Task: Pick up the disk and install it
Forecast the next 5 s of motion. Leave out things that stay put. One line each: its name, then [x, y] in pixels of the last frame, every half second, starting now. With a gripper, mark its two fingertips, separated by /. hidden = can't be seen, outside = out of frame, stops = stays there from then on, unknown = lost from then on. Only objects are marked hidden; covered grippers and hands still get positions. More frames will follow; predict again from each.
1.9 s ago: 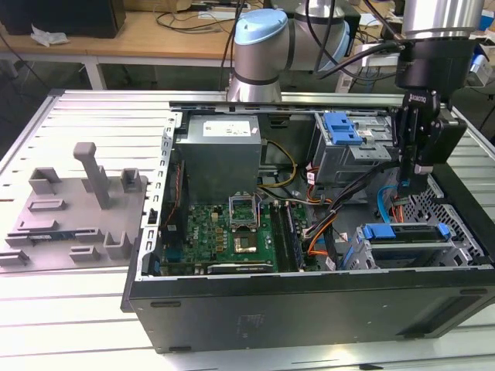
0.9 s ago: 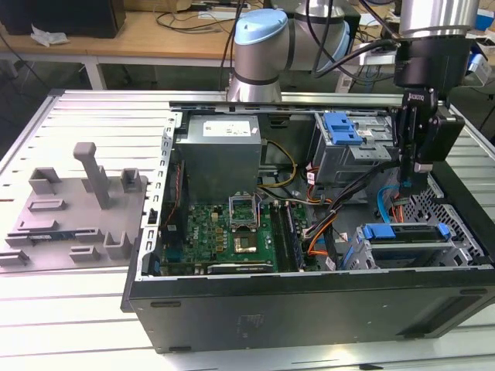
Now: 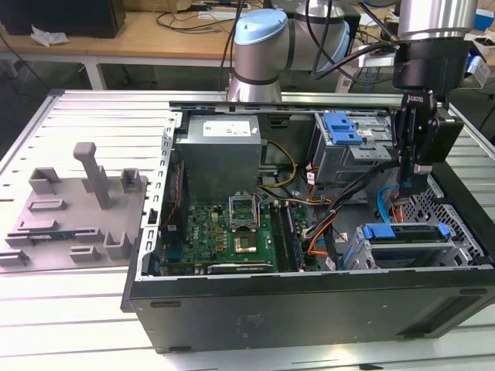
black power connector with orange wires: [400, 201] [400, 201] [400, 201] [401, 201] [402, 201] [404, 202] [405, 202] [406, 202] [407, 202] stops
gripper: [406, 183]/[414, 189] [407, 185]/[413, 189] [408, 185]/[413, 189] [408, 186]/[413, 190] [409, 188]/[411, 190] [414, 188]/[416, 190] [420, 190]/[423, 192] [419, 192]/[421, 194] [414, 192]/[416, 194] [416, 192]/[418, 194] [418, 195]/[420, 198]

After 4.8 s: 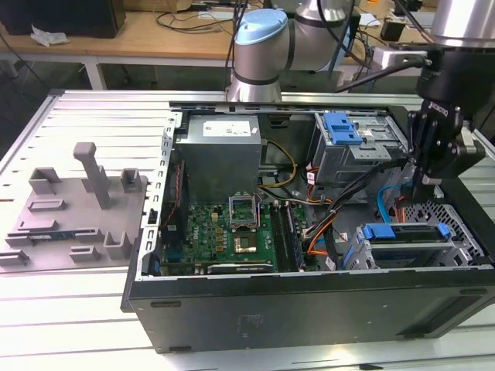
black power connector with orange wires: [409, 202] [412, 202] [415, 202] [417, 204] [421, 207] [423, 208] [424, 208] stops
gripper: [417, 193]/[419, 196] [419, 197]/[420, 200] [418, 196]/[420, 199] [419, 200]/[421, 204] [421, 203]/[423, 206] [423, 203]/[425, 207] stops

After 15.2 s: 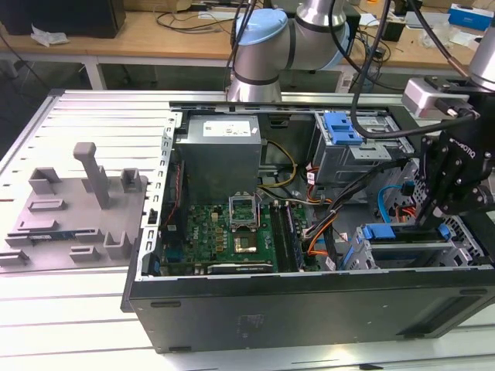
gripper: [423, 220]/[426, 223] [423, 220]/[425, 224] [421, 219]/[426, 226] [428, 206]/[436, 217] [432, 200]/[440, 211] [432, 200]/[441, 211] [432, 200]/[441, 211] [432, 199]/[440, 211] [425, 187]/[434, 197] [421, 181]/[430, 189] [417, 178]/[425, 186]

